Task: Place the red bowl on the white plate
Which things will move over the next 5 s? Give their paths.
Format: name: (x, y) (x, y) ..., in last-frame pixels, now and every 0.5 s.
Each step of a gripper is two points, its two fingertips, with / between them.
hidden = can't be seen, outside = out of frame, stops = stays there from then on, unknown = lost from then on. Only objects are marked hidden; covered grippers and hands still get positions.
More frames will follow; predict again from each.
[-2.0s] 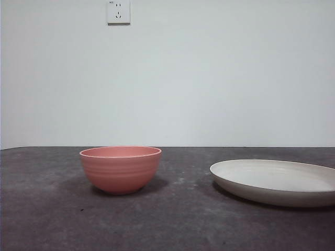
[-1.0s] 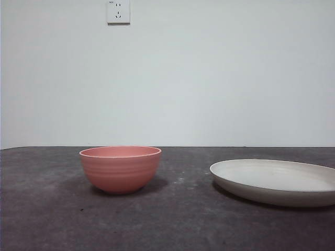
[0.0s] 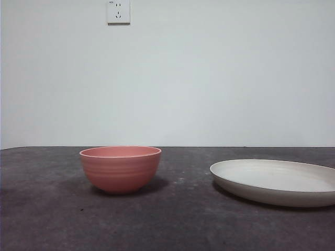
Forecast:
red bowl: (120, 169) (120, 169) (120, 169) (120, 169) (120, 169) (120, 169) (120, 169) (120, 169) (120, 168) (192, 98) (253, 126)
left gripper: outside outside outside (34, 9)/(71, 0) (42, 83)/(82, 60) (66, 146)/(106, 139) (71, 162)/(107, 157) (74, 164)/(97, 161) (85, 161)/(92, 159) (155, 98)/(161, 95) (215, 128)/(220, 125)

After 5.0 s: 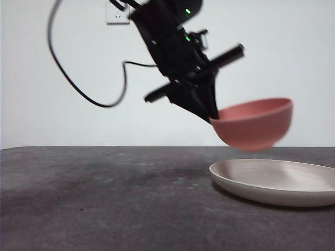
red bowl: (252, 124) (267, 164) (274, 168) stops
left gripper: (214, 127)/(219, 123) (224, 163)/(233, 160) (218, 152)/(245, 144) (199, 82)/(224, 72) (162, 31)/(185, 19) outside (68, 5)/(86, 0) stops
right gripper: outside outside outside outside outside outside outside (329, 123)/(334, 138) (327, 146)/(334, 160) (329, 169)/(334, 181) (334, 177)/(334, 183)

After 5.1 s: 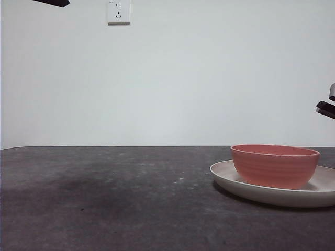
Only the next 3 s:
red bowl: (275, 168) (269, 163) (251, 125) (206, 116) (174, 144) (164, 160) (164, 166)
white plate: (279, 183) (275, 178) (256, 139) (208, 132) (175, 158) (166, 173) (166, 179)
right gripper: (334, 178)/(334, 183) (334, 168)/(334, 172) (310, 138)/(315, 141) (263, 133)/(267, 137) (230, 154)/(234, 157) (219, 166)/(224, 170) (218, 167)/(228, 173)

